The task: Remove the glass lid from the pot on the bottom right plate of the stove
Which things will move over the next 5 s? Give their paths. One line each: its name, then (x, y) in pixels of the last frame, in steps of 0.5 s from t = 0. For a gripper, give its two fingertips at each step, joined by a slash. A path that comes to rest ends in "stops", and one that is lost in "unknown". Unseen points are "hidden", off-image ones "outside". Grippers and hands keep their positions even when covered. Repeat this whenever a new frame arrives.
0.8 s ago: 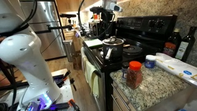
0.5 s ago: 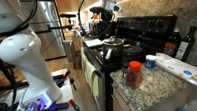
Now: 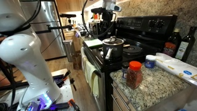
glass pot lid: (113, 41) (113, 41) (113, 41) (113, 41) (113, 40) (106, 37) (99, 34) (98, 34) (99, 36) (99, 40) (99, 42)
black robot gripper: (108, 33)/(104, 31) (113, 36)/(109, 34) (115, 39)/(111, 37) (114, 39)/(112, 38) (114, 38)/(112, 37) (106, 35)/(105, 34) (99, 31)/(98, 31) (98, 31)/(97, 31) (99, 34)/(98, 33) (99, 38)/(98, 37) (100, 40)/(98, 39)

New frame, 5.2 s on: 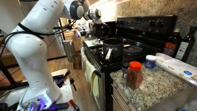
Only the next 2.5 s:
black robot gripper: (100, 41)/(97, 39) (101, 38)/(98, 36) (104, 35)/(100, 33) (103, 34)/(99, 32) (99, 35)/(96, 33) (96, 36)/(93, 34)

